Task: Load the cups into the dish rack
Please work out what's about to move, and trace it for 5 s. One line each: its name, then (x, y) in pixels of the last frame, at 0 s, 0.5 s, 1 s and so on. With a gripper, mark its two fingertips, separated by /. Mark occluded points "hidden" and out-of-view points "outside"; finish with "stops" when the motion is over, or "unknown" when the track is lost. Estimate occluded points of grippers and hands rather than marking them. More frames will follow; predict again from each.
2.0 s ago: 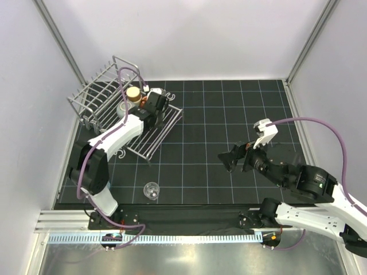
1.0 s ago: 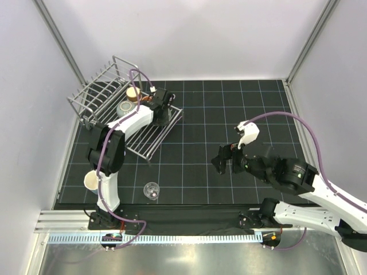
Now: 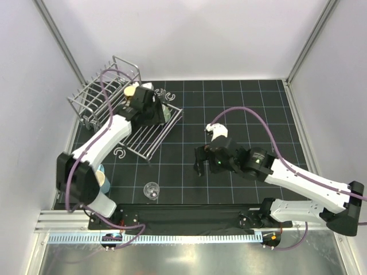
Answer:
clear glass cup: (151, 191) (151, 191) (152, 190) (157, 188) (168, 179) (198, 156) (209, 145) (206, 146) (204, 147) (198, 145) (170, 137)
robot's left gripper: (152, 122)/(164, 120) (143, 132)/(154, 129) (124, 133)/(136, 131) (126, 134)/(137, 132) (144, 135)/(156, 130) (171, 141)/(176, 130) (197, 154)/(197, 137) (200, 145)/(198, 129) (202, 142)/(202, 134) (197, 140)/(199, 134) (160, 125)/(169, 124)
robot's right gripper: (196, 167)/(216, 161) (165, 181)/(181, 173) (156, 188)/(165, 184) (156, 189)/(158, 188) (173, 175)/(173, 175) (221, 148)/(221, 148) (219, 140)/(219, 140) (216, 143)/(216, 143) (212, 143)/(212, 143) (209, 147)/(222, 140) (221, 154)/(235, 150)

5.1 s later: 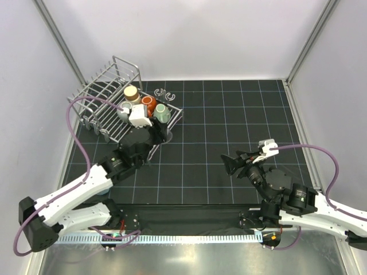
clear glass cup: (165, 135) hidden hidden hidden hidden hidden hidden (143, 120) stops
robot's left gripper: (155, 125)/(164, 123) (138, 121)/(147, 118) (137, 120)/(146, 118) (137, 110)/(146, 108) (138, 112)/(147, 110) (138, 114)/(146, 111) (134, 118)/(148, 113) (127, 113)/(144, 104) (99, 148)/(114, 136) (88, 172)/(98, 159) (95, 176)/(101, 167)
robot's right gripper: (222, 155)/(235, 151) (223, 156)/(237, 153) (225, 157)/(238, 155) (226, 158)/(239, 156) (228, 158)/(241, 156) (228, 158)/(241, 156) (225, 160)/(237, 158) (222, 162)/(235, 159) (220, 164)/(233, 161) (216, 166)/(229, 161) (209, 168)/(223, 161)

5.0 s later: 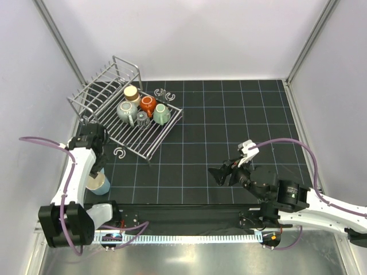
light blue mug: (98, 181) (98, 181) (98, 181) (112, 166) (148, 143) (177, 141) (189, 142) (195, 146) (200, 146) stops
robot's left gripper: (95, 176)/(101, 167) (96, 179)/(103, 170) (104, 178)/(105, 177) (106, 161)/(106, 161) (147, 133)/(147, 133) (173, 142)/(173, 142) (179, 141)/(179, 141) (185, 144)/(185, 144) (190, 144)/(190, 144) stops
robot's right gripper: (209, 168)/(223, 161) (215, 169)/(228, 162) (212, 173)/(224, 165) (204, 176)/(217, 167) (189, 178)/(203, 167) (199, 165)/(210, 153) (202, 161)/(212, 148) (196, 160)/(202, 144) (199, 157)/(203, 143) stops

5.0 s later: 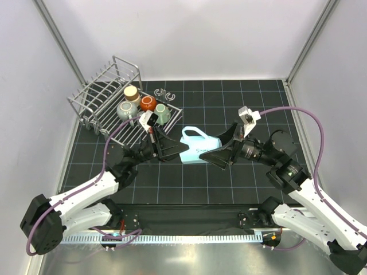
light blue mug: (200, 147) (200, 147) (197, 148) (186, 139) (173, 129) (154, 128) (142, 129) (142, 134) (144, 138) stops
robot's left gripper: (189, 145)/(189, 145) (189, 146)/(189, 146) (192, 145)/(190, 141) (169, 151)/(175, 148) (141, 147)/(153, 144) (122, 146)/(137, 144) (102, 151)/(114, 150) (95, 155)/(109, 156) (98, 155)/(113, 157) (100, 156)/(115, 158) (101, 157)/(116, 159)
robot's right gripper: (200, 155)/(204, 143) (200, 154)/(203, 143) (199, 154)/(201, 144) (190, 145)/(195, 139) (178, 133)/(186, 129) (144, 124)/(159, 119) (136, 130)/(150, 122) (134, 138)/(147, 129) (137, 141)/(150, 131) stops

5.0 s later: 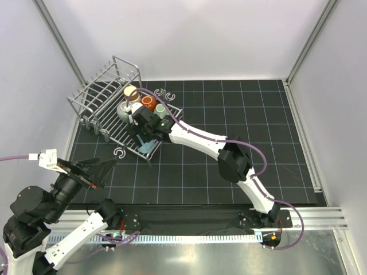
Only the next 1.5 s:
robot's left gripper: (101, 157)/(116, 159) (106, 156)/(122, 158) (109, 155)/(126, 156) (136, 157)/(152, 156)
robot's right gripper: (137, 142)/(150, 132) (133, 139)/(148, 127) (140, 131)/(157, 120) (175, 153)/(194, 145)

